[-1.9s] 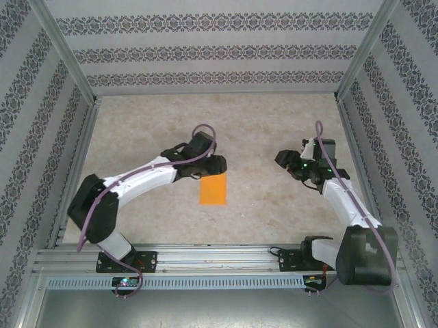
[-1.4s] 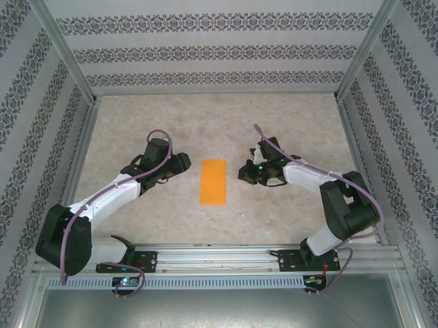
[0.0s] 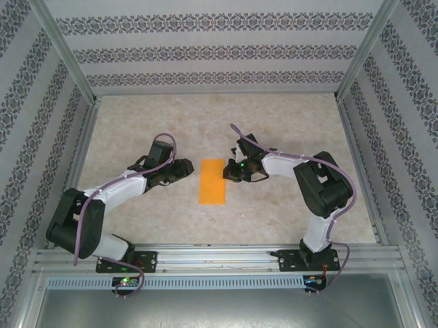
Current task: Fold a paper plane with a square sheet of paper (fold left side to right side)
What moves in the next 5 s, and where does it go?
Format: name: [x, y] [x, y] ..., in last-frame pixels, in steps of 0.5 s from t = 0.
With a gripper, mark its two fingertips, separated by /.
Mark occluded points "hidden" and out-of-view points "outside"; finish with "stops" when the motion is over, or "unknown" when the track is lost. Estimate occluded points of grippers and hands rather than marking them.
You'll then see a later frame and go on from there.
robot's left gripper: [183, 172]/[192, 169] [187, 174]/[195, 171] [191, 184]/[198, 180] [197, 185]/[203, 182] [199, 185]/[203, 182] [201, 188]/[206, 185] [202, 187]/[207, 184] [204, 185]/[206, 184] [205, 184]/[206, 184] stops
robot's right gripper: [224, 178]/[224, 178] [224, 181]/[224, 181] [225, 181]/[226, 181] [226, 181]/[226, 181] [226, 181]/[226, 181] [226, 181]/[226, 181] [226, 181]/[226, 181] [226, 181]/[227, 181] [232, 177]/[240, 177] [216, 210]/[225, 198] [207, 202]/[212, 195]

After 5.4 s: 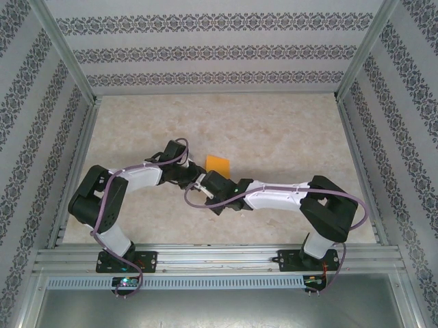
robot's left gripper: [205, 183]/[208, 180] [205, 166]/[208, 164] [213, 176]/[214, 176] stops
robot's right gripper: [212, 198]/[212, 198] [215, 200]/[215, 200] [215, 200]/[215, 199] [221, 196]/[221, 196] [226, 190]/[226, 190] [227, 189]/[227, 189] stops

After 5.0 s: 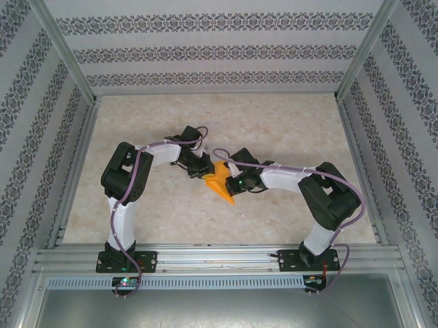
robot's left gripper: [212, 177]/[214, 176] [211, 165]/[215, 164] [211, 183]/[213, 182] [218, 187]/[220, 186] [217, 187]/[219, 187] stops
robot's right gripper: [229, 188]/[229, 188] [228, 189]/[228, 189] [226, 189]/[226, 189] [226, 189]/[226, 189] [226, 189]/[226, 189] [226, 189]/[226, 189] [228, 185]/[232, 185] [224, 195]/[224, 195] [223, 200]/[223, 200] [225, 203]/[225, 203] [225, 203]/[225, 203]

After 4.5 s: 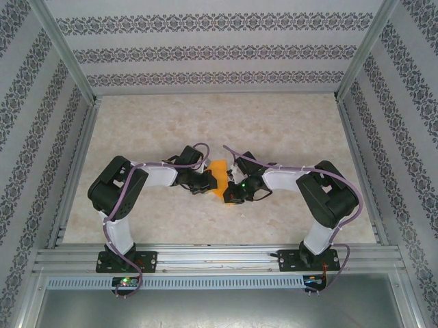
robot's left gripper: [216, 189]/[217, 189] [216, 189]/[217, 189] [216, 189]/[218, 189] [217, 189]/[218, 189] [217, 189]/[218, 189] [214, 189]/[216, 188] [218, 190]/[219, 190] [219, 190]/[220, 190] [215, 188]/[216, 187] [206, 180]/[206, 180] [206, 179]/[207, 179]
robot's right gripper: [225, 203]/[225, 203] [225, 203]/[225, 203] [230, 208]/[230, 208] [228, 201]/[228, 201] [227, 199]/[228, 199] [228, 199]/[228, 199] [229, 199]/[229, 199] [229, 199]/[229, 199] [231, 198]/[231, 198] stops

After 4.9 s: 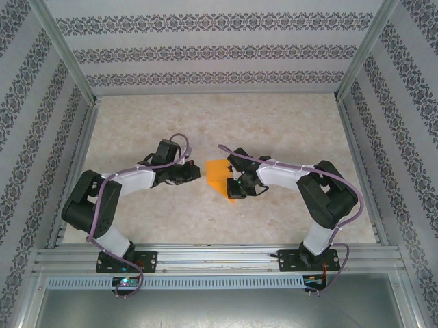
robot's left gripper: [201, 176]/[201, 175] [213, 184]/[213, 184] [217, 182]/[217, 182] [215, 183]/[215, 183] [215, 182]/[215, 182] [214, 182]/[215, 182] [214, 182]/[214, 182] [214, 182]/[214, 182] [214, 182]/[214, 182] [213, 180]/[217, 179] [196, 168]/[201, 165]
robot's right gripper: [232, 197]/[232, 197] [232, 197]/[232, 197] [232, 197]/[232, 197] [232, 197]/[232, 197] [223, 191]/[223, 191] [219, 190]/[219, 190] [220, 191]/[220, 191] [226, 195]/[226, 195] [234, 198]/[234, 198] [244, 195]/[247, 195] [227, 178]/[233, 178]

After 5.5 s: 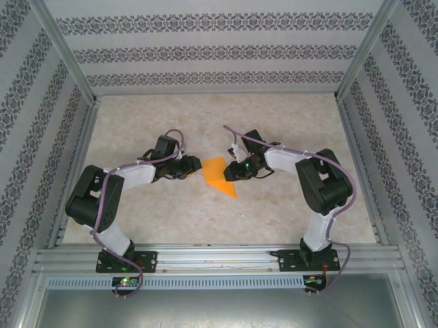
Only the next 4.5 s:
robot's left gripper: [196, 171]/[201, 167] [200, 170]/[206, 165] [206, 166]/[209, 163] [210, 160]/[212, 158] [216, 154]/[217, 152] [215, 154]/[217, 152] [210, 154]/[215, 150] [186, 158]/[191, 153] [197, 174]/[202, 170] [205, 178]/[210, 174]
robot's right gripper: [225, 179]/[231, 178] [230, 174]/[230, 174] [230, 176]/[231, 176] [228, 178]/[238, 174] [224, 194]/[234, 187] [227, 189]/[234, 185] [230, 187]/[230, 187] [226, 186]/[226, 186] [222, 191]/[222, 191] [222, 192]/[222, 192]

